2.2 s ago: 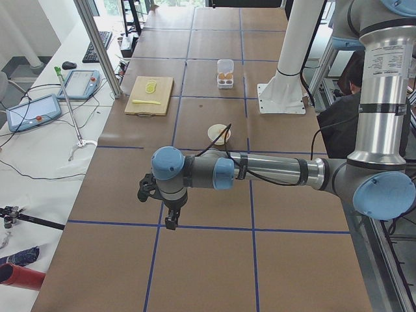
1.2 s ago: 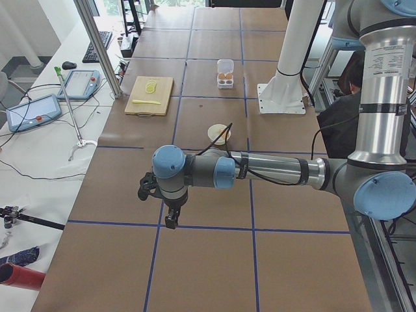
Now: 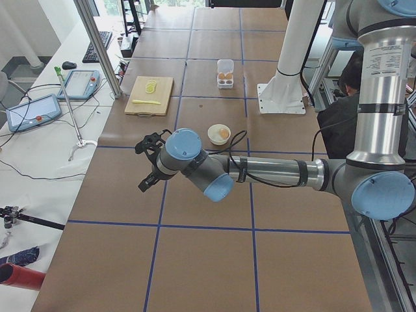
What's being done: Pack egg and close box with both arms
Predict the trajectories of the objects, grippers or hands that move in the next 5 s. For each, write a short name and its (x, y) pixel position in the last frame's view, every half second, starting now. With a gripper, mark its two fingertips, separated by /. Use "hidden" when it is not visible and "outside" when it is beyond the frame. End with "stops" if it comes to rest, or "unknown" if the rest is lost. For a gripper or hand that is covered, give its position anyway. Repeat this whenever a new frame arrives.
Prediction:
robot's left gripper: (149, 183)/(167, 169) (166, 156)/(181, 143) (191, 138)/(203, 128) (205, 136)/(215, 128) (212, 133)/(221, 125) (215, 135)/(223, 128) (217, 136)/(225, 129) (218, 138)/(225, 131) (218, 138)/(225, 131) (218, 138)/(224, 132) (214, 123)/(220, 118)

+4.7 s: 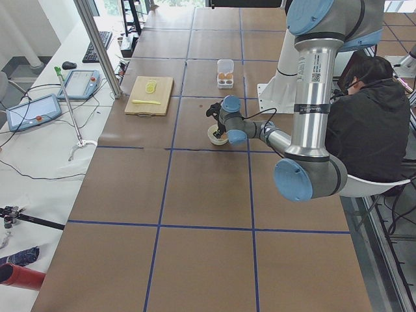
brown egg: (224, 135) hidden hidden hidden hidden hidden (227, 77) (228, 79) (229, 81) hidden hidden
robot's left gripper: (218, 135)/(224, 130) (209, 108)/(216, 104) (205, 83)/(213, 80) (215, 78)/(221, 75) (226, 76)/(232, 74) (227, 74)/(233, 72) (226, 75)/(233, 73) (224, 76)/(236, 71) (215, 76)/(228, 71) (196, 84)/(209, 79) (166, 111)/(180, 104)

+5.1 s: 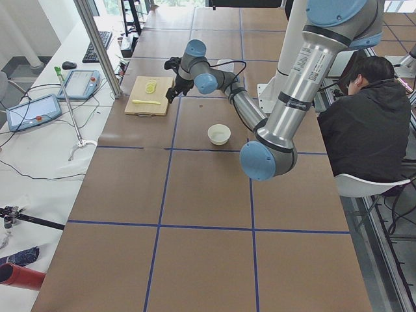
robot's left gripper: (164, 124)/(177, 115) (154, 182)/(164, 165) (160, 231)/(170, 208) (166, 233)/(175, 209) (167, 230)/(176, 206) (166, 224)/(175, 200) (164, 221)/(173, 197) (164, 221)/(173, 196) (164, 222)/(173, 197) (165, 228)/(174, 204) (162, 224)/(173, 201)
robot's right gripper: (215, 11)/(214, 7) (212, 10)/(211, 6) (205, 9)/(204, 4) (203, 14)/(201, 11) (204, 35)/(203, 33) (215, 51)/(215, 51) (223, 62)/(223, 62) (221, 64)/(221, 64) (212, 49)/(212, 48) (205, 30)/(204, 25) (211, 16)/(209, 10)

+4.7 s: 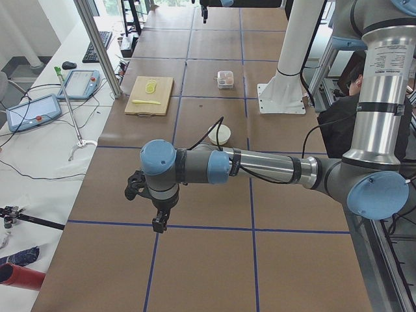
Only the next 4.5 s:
robot's left gripper: (164, 227)/(173, 204) (162, 224)/(173, 201) (165, 226)/(175, 203) (172, 232)/(181, 208) stops
robot's right gripper: (206, 22)/(204, 16) (212, 15)/(211, 8) (210, 6)/(211, 1) (211, 4)/outside stops

